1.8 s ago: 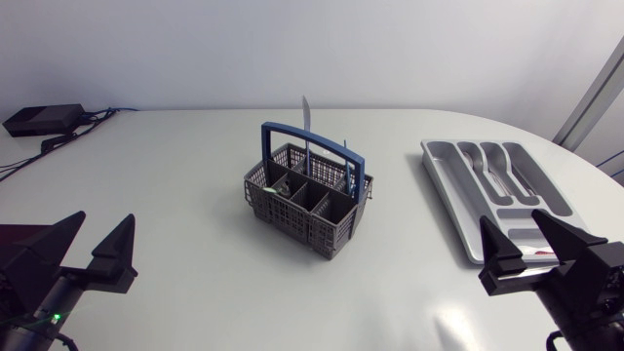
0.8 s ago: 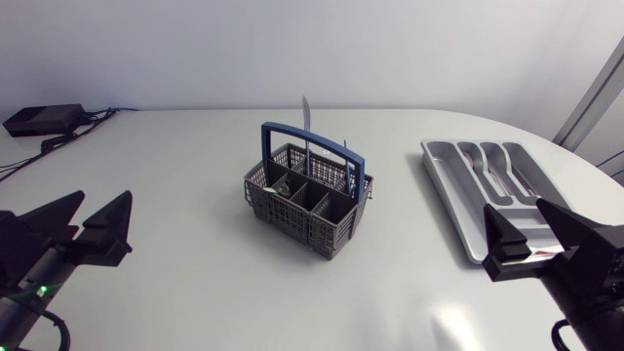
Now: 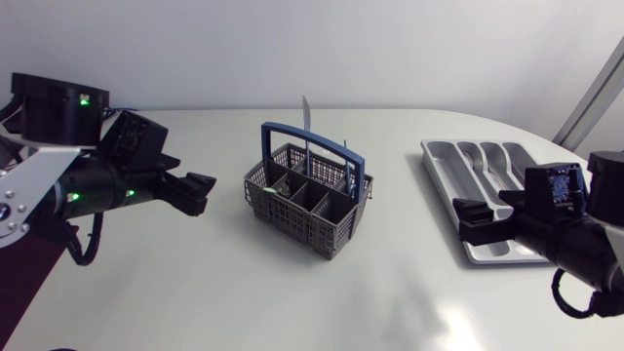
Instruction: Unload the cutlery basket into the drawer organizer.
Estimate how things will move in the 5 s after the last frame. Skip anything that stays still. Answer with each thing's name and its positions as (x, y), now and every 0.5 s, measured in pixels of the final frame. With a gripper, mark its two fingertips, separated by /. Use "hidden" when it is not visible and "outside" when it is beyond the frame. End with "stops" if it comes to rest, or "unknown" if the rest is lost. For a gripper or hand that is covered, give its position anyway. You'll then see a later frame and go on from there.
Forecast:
green plastic spoon: (279, 198) (279, 198) (279, 198) (279, 198) (279, 197) (279, 196) (278, 188) (275, 155) (309, 153) (367, 174) (386, 190)
robot's left gripper: (179, 161)/(218, 182) (228, 165)/(245, 206) (256, 173)/(259, 200) (267, 168)/(268, 189) (274, 174)/(273, 192) (280, 173)/(278, 184) (279, 176)/(279, 177) (271, 143)/(271, 144) (276, 106)/(277, 107) (347, 143)/(348, 144) (367, 168)/(368, 168)
robot's right gripper: (450, 203)/(499, 196) (421, 231)/(461, 203) (410, 237)/(447, 207) (398, 241)/(433, 209) (391, 244)/(425, 212) (389, 246)/(422, 213) (388, 247)/(420, 214) (385, 246)/(418, 209) (395, 245)/(433, 200) (381, 226)/(419, 181) (369, 192)/(383, 175)

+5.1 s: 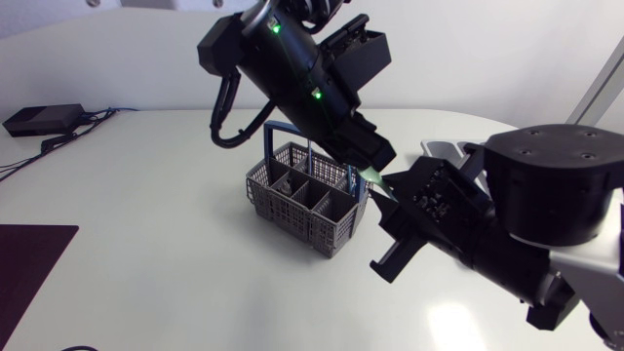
green plastic spoon: (387, 193) (385, 192) (428, 206) (471, 221) (514, 228) (538, 233) (540, 244) (541, 242) hidden (541, 242) (541, 242)
robot's left gripper: (368, 167)/(369, 167) (364, 159)/(371, 164) (311, 56)/(349, 72) (270, 113)/(295, 146) (264, 137)/(285, 170) (263, 143)/(283, 177) (269, 153)/(287, 189) (276, 157)/(288, 196) (280, 158)/(282, 199) (270, 183)/(271, 223) (263, 170)/(267, 209)
robot's right gripper: (369, 192)/(379, 180) (373, 189)/(375, 186) (387, 207)/(389, 205) (452, 211)/(453, 209) (496, 227)/(497, 225) (525, 235)/(525, 233) (534, 249)/(534, 234) (520, 254)/(525, 213) (468, 271)/(476, 223) (380, 264)/(398, 214) (300, 221)/(332, 192)

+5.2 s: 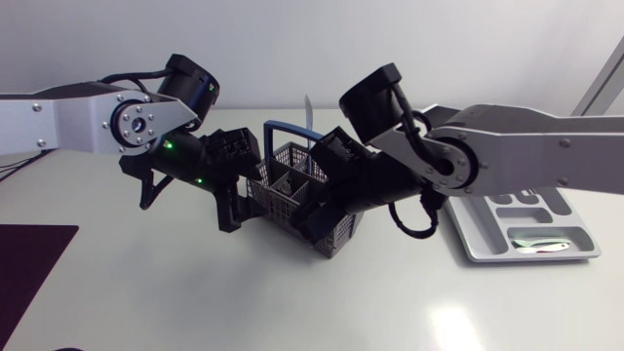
gray cutlery basket with blue handle: (309, 195) (312, 193) (314, 193) (313, 193) (312, 198) (313, 200) (319, 197) stops
small metal spoon: (288, 192) hidden hidden hidden hidden hidden hidden (337, 179) (451, 179) (526, 214) (544, 235)
blue chopstick: (310, 163) hidden hidden hidden hidden hidden hidden hidden (326, 165) (326, 165) hidden
metal table knife: (309, 141) hidden hidden hidden hidden hidden hidden hidden (328, 141) stops
robot's left gripper: (262, 177)/(268, 215) (255, 185)/(262, 222) (253, 193)/(261, 230) (252, 194)/(260, 231) (253, 193)/(261, 231) (257, 192)/(265, 231) (256, 195)/(264, 234) (255, 194)/(264, 232) (257, 194)/(267, 232) (299, 182)/(312, 223) (328, 187)/(346, 227)
robot's right gripper: (288, 226)/(318, 201) (279, 202)/(299, 190) (280, 188)/(294, 181) (286, 190)/(290, 188) (282, 199)/(284, 198) (283, 189)/(285, 188) (276, 177)/(278, 175) (308, 140)/(311, 139) (450, 157)/(452, 157) (536, 199)/(538, 199) (559, 214)/(563, 214)

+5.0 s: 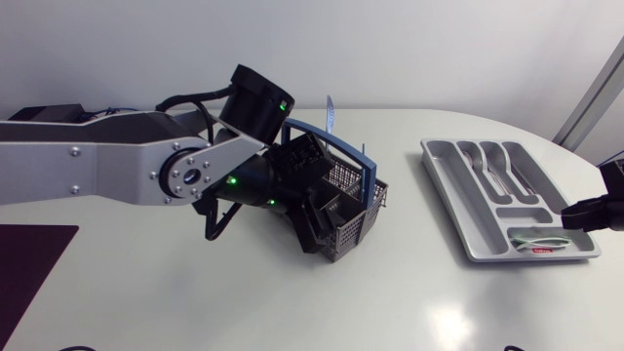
blue chopstick: hidden hidden hidden hidden hidden hidden (344, 178) (346, 169) (374, 192) (379, 191) (385, 206)
robot's left gripper: (328, 187)/(346, 227) (338, 186)/(356, 221) (352, 181)/(368, 209) (358, 189)/(368, 203) (363, 189)/(369, 198) (366, 189)/(367, 190) (356, 173)/(357, 174) (345, 141)/(346, 142) (368, 170)/(369, 170) (372, 154)/(372, 155) (362, 136)/(378, 149)
robot's right gripper: (559, 214)/(563, 214) (550, 234)/(560, 232) (519, 235)/(552, 228) (495, 238)/(529, 229) (492, 241)/(526, 232) (488, 246)/(522, 237) (482, 239)/(517, 228) (433, 230)/(462, 206) (379, 229)/(396, 194) (374, 221)/(380, 209) (376, 234)/(377, 232)

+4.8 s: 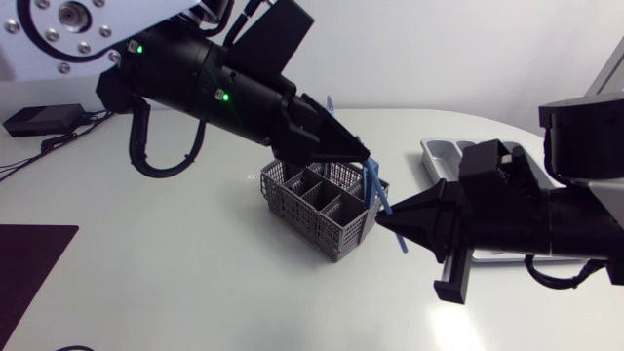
gray cutlery basket with blue handle: (325, 195) (325, 195) (325, 195) (325, 195) (325, 195) (325, 195) (317, 199) (310, 202) stops
blue chopstick: (381, 194) (403, 212) (466, 190) (471, 188) (462, 196) (453, 205) stops
blue chopstick: (364, 179) (364, 179) (364, 179) (364, 179) (364, 179) (364, 179) (355, 194) (346, 208) (340, 216) (341, 210) (341, 195)
metal table knife: (328, 141) (328, 141) (328, 141) (328, 141) (328, 141) (328, 141) (338, 152) (348, 162) (354, 169) stops
robot's left gripper: (368, 156)/(371, 158) (341, 70)/(374, 80) (256, 75)/(289, 89) (237, 143)/(265, 166) (237, 159)/(264, 185) (247, 184)/(266, 202) (267, 185)/(274, 192) (270, 174)/(276, 179) (259, 164)/(268, 171) (227, 155)/(240, 166) (231, 167)/(244, 182)
robot's right gripper: (375, 222)/(377, 218) (390, 248)/(391, 246) (463, 203)/(465, 203) (466, 203)/(467, 203) (457, 215)/(475, 213) (412, 191)/(437, 183) (386, 174)/(390, 173) (367, 215)/(369, 214) (353, 237)/(360, 232) (347, 206)/(361, 198) (339, 207)/(343, 204)

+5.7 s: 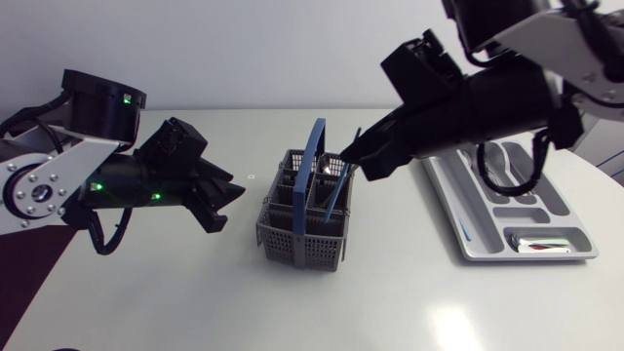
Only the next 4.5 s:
gray cutlery basket with blue handle: (306, 204) (306, 204) (306, 204) (306, 204) (306, 204) (306, 204) (306, 204) (309, 202) (316, 198) (321, 196)
blue chopstick: (342, 175) (457, 176) (502, 198) (482, 208) (463, 214) stops
metal table knife: (354, 169) (354, 169) (354, 169) (354, 169) (354, 169) (354, 169) (352, 168) (344, 161) (336, 148) (346, 133)
robot's left gripper: (233, 177)/(246, 191) (237, 177)/(250, 193) (241, 183)/(253, 200) (239, 191)/(250, 209) (244, 199)/(255, 218) (246, 209)/(256, 228) (248, 209)/(258, 229) (248, 210)/(258, 230) stops
robot's right gripper: (340, 161)/(342, 160) (469, 156)/(470, 155) (504, 188)/(506, 188) (474, 186)/(476, 186) (457, 183)/(473, 181) (385, 163)/(405, 157) (346, 168)/(358, 164) (338, 168)/(343, 167) (331, 161)/(332, 160) (343, 135)/(344, 135)

